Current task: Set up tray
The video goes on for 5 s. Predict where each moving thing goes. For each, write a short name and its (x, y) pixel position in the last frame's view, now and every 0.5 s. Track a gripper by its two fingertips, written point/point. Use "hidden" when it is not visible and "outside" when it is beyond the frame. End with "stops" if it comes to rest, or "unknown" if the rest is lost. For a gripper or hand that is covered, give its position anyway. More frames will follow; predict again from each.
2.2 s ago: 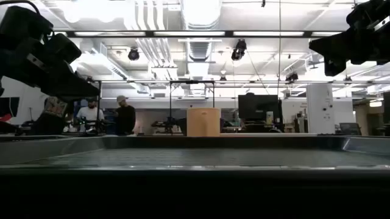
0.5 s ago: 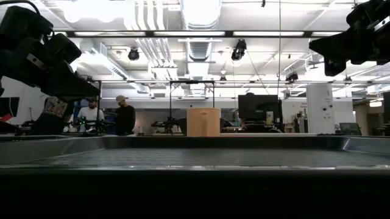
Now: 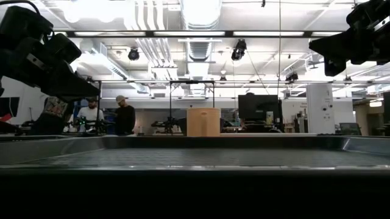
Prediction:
robot's left gripper: (94, 100)/(94, 100) (95, 97)/(95, 97) (106, 72)/(106, 72) (106, 75)/(106, 75) (106, 85)/(106, 85) (116, 51)/(115, 48) outside outside (165, 9)/(170, 1) (162, 15)/(168, 8) (164, 12)/(170, 6)
robot's right gripper: (308, 46)/(307, 47) (308, 46)/(308, 46) (308, 46)/(308, 46) (308, 46)/(308, 46) (308, 46)/(308, 46) (311, 22)/(311, 23) outside outside (222, 32)/(229, 35) (207, 80)/(218, 80) (202, 96)/(213, 96)

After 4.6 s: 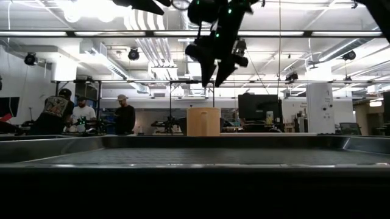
peach mug: (204, 123) (204, 123) (204, 123) (203, 122) (201, 119) (200, 117) (186, 96) (167, 87) (143, 104) (137, 110) (131, 116)
robot's left gripper: (163, 13)/(169, 7) (164, 12)/(170, 6) (164, 12)/(170, 6) (164, 12)/(170, 6) (164, 12)/(170, 6) (164, 12)/(170, 6) (141, 4)/outside (117, 9)/(122, 4) stops
robot's right gripper: (205, 87)/(215, 88) (204, 97)/(215, 96) (208, 106)/(220, 105) (209, 118)/(221, 118) (211, 116)/(213, 116) (211, 110)/(211, 110) (194, 76)/(194, 76) (172, 79)/(172, 79) (154, 92)/(154, 92) (146, 94)/(147, 94) (147, 100)/(147, 100)

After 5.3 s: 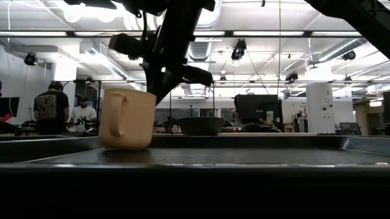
robot's left gripper: (118, 8)/(123, 3) (118, 8)/(123, 2) (120, 7)/(124, 1) (120, 7)/(124, 1) (119, 8)/(124, 2) (121, 7)/(124, 1) (121, 6)/outside (128, 10)/(130, 2) (136, 16)/(139, 8) (138, 19)/(141, 11) (138, 18)/(141, 11)
robot's right gripper: (152, 107)/(152, 107) (155, 105)/(155, 105) (149, 92)/(151, 93) (150, 93)/(153, 94) (149, 95)/(152, 96) (146, 95)/(155, 97) (166, 86)/(178, 88) (230, 58)/(239, 57) (292, 92)/(305, 87) (302, 123)/(314, 121) (310, 138)/(321, 136)

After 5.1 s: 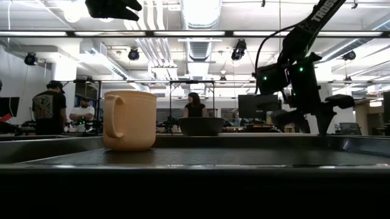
white plate: (269, 137) (279, 132) (297, 121) (296, 101) (286, 53) (279, 24) (272, 39) (265, 54) (256, 128) (253, 138) (253, 140)
robot's right gripper: (312, 142)/(322, 139) (320, 125)/(321, 124) (343, 102)/(343, 102) (331, 78)/(331, 78) (319, 40)/(319, 40) (300, 17)/(300, 17) (306, 46)/(307, 46) (301, 89)/(301, 89) (297, 115)/(297, 115) (292, 126)/(292, 126) (296, 129)/(296, 129)

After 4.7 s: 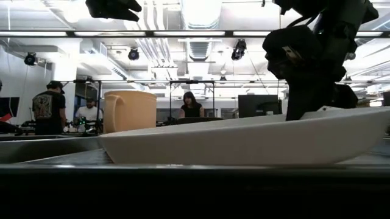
white plate: (250, 137) (256, 141) (257, 143) (255, 149) stops
robot's left gripper: (138, 19)/(141, 12) (138, 19)/(141, 12) (138, 19)/(141, 12) (138, 19)/(141, 11) (156, 46)/(159, 42) (179, 61)/(179, 60) (187, 89)/(185, 89) (198, 97)/(196, 97) (197, 106)/(195, 106) (196, 117)/(195, 118) (195, 121)/(194, 122)
robot's right gripper: (291, 126)/(292, 126) (296, 129)/(296, 129) (295, 130)/(295, 130) (289, 125)/(294, 128) (267, 20)/(273, 28) outside outside outside outside outside outside

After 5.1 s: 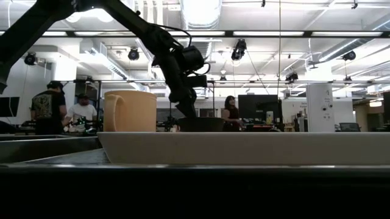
dark bowl: (201, 126) (196, 110) (180, 50) (201, 36) (236, 32) (241, 47) (240, 78) (242, 93) (239, 101) stops
robot's left gripper: (195, 120)/(195, 121) (196, 98)/(196, 98) (174, 29)/(174, 29) (200, 6)/(200, 6) outside (214, 20)/(214, 20) (224, 48)/(224, 48) (226, 62)/(226, 62) (223, 71)/(223, 71) (221, 32)/(220, 27) outside
robot's right gripper: outside outside outside outside outside outside outside outside outside outside outside/(310, 5)

